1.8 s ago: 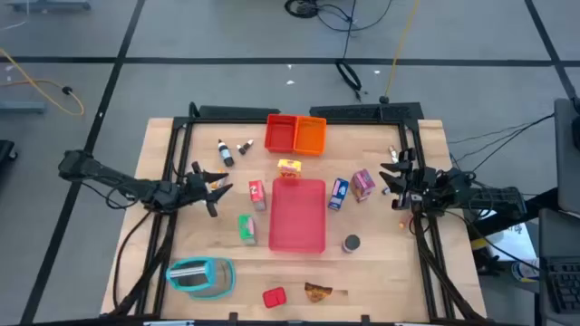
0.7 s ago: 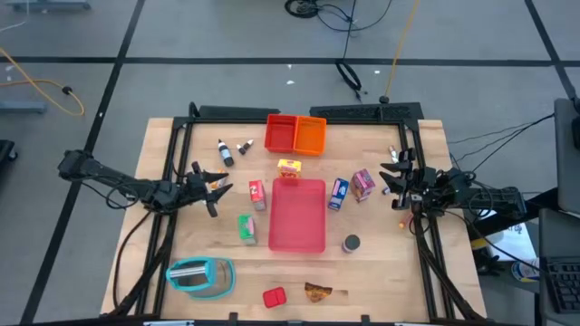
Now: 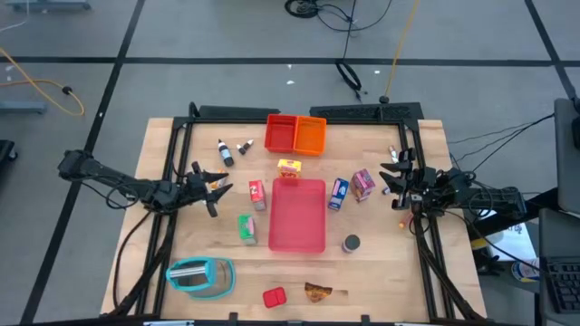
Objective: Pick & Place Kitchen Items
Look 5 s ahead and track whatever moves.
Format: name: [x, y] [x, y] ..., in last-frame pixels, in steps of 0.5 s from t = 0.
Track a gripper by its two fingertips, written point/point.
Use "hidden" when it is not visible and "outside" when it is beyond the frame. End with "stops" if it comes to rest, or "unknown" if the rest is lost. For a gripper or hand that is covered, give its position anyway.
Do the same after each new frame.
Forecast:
robot's right gripper: [373, 176]/[374, 170] [374, 176]/[375, 169] [368, 170]/[370, 164] [371, 153]/[377, 145] [380, 135]/[388, 130] [386, 135]/[394, 132] [389, 146]/[397, 143] [387, 150]/[394, 148] stops

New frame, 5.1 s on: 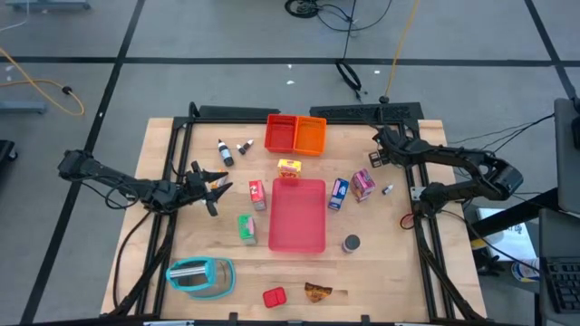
small white bottle: hidden hidden hidden hidden hidden hidden hidden hidden [353, 132] [325, 131] [312, 130]
robot's right gripper: [386, 154]/[394, 152] [386, 154]/[393, 152] [384, 152]/[392, 151] [383, 152]/[391, 151] [385, 150]/[393, 151] [388, 151]/[392, 151] [388, 152]/[390, 152] [372, 143]/[374, 143] [351, 135]/[352, 134] [322, 134]/[323, 134] [312, 134]/[313, 133]

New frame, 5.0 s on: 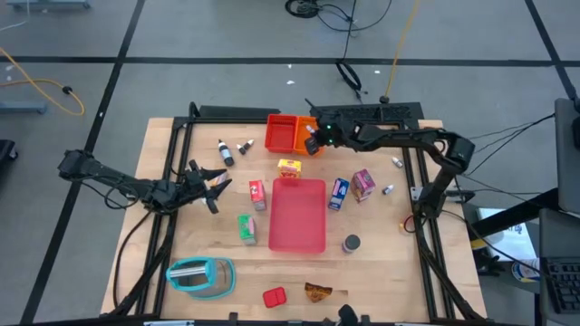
small white bottle: [312, 130] hidden [313, 143] stops
robot's right gripper: [312, 134]/[313, 133] [310, 135]/[316, 131] [324, 138]/[329, 133] [356, 153]/[361, 147] [381, 158]/[387, 153] [394, 165]/[399, 160] [400, 166]/[406, 162] [398, 170]/[404, 166] stops

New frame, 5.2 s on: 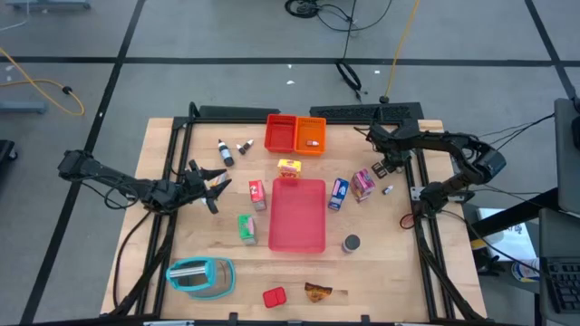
robot's left gripper: [228, 171]/[232, 180] [228, 171]/[232, 180] [228, 171]/[232, 181] [228, 171]/[232, 180] [228, 171]/[232, 180] [227, 170]/[232, 179] [227, 170]/[232, 179] [226, 168]/[231, 177] [215, 154]/[222, 160] [210, 154]/[218, 159] [213, 160]/[221, 163]
robot's right gripper: [395, 168]/[400, 164] [396, 169]/[397, 168] [378, 156]/[380, 155] [342, 136]/[343, 135] [319, 129]/[320, 128] [310, 129]/[311, 128] [310, 129]/[312, 127] stops

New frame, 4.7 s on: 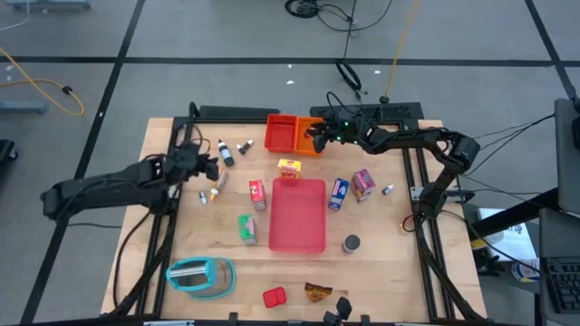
white glue bottle with yellow tip: [218, 184] [218, 184] [218, 184] [218, 184] [218, 184] [215, 183] [218, 175] [233, 158] [253, 150] [278, 158] [286, 162]
robot's left gripper: [211, 155]/[219, 158] [216, 161]/[223, 166] [210, 173]/[217, 177] [211, 184]/[219, 189] [211, 183]/[219, 188] [210, 185]/[216, 189] [205, 181]/[210, 185] [225, 156]/[231, 161] [252, 158]/[257, 162] [277, 165]/[280, 168] [287, 169]/[290, 172]
robot's right gripper: [306, 130]/[310, 126] [306, 130]/[310, 126] [306, 130]/[310, 126] [306, 130]/[310, 126] [306, 131]/[310, 126] [306, 131]/[309, 126] [306, 131]/[309, 126] [300, 137]/[302, 130] [294, 145]/[297, 137] [292, 161]/[294, 154] [292, 165]/[294, 156]

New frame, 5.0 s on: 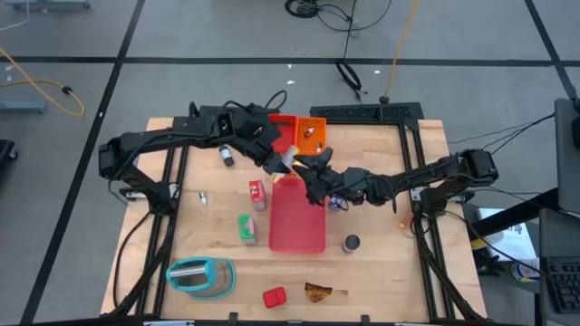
white glue bottle with yellow tip: [286, 162] [288, 165] [289, 168] [292, 160] [296, 149] [299, 142] [302, 137] [304, 133] [303, 132] [301, 134] [305, 136]
robot's left gripper: [287, 169]/[290, 172] [291, 176]/[293, 179] [291, 180]/[293, 183] [291, 178]/[294, 182] [282, 169]/[284, 177] [269, 158]/[273, 169] [262, 163]/[266, 173] [262, 176]/[266, 185] [268, 179]/[272, 189] stops
robot's right gripper: [292, 165]/[294, 156] [289, 168]/[290, 160] [290, 164]/[290, 159] [291, 159]/[292, 154] [295, 147]/[297, 143] [300, 139]/[303, 134] [299, 141]/[301, 136] [299, 136]/[301, 132] stops

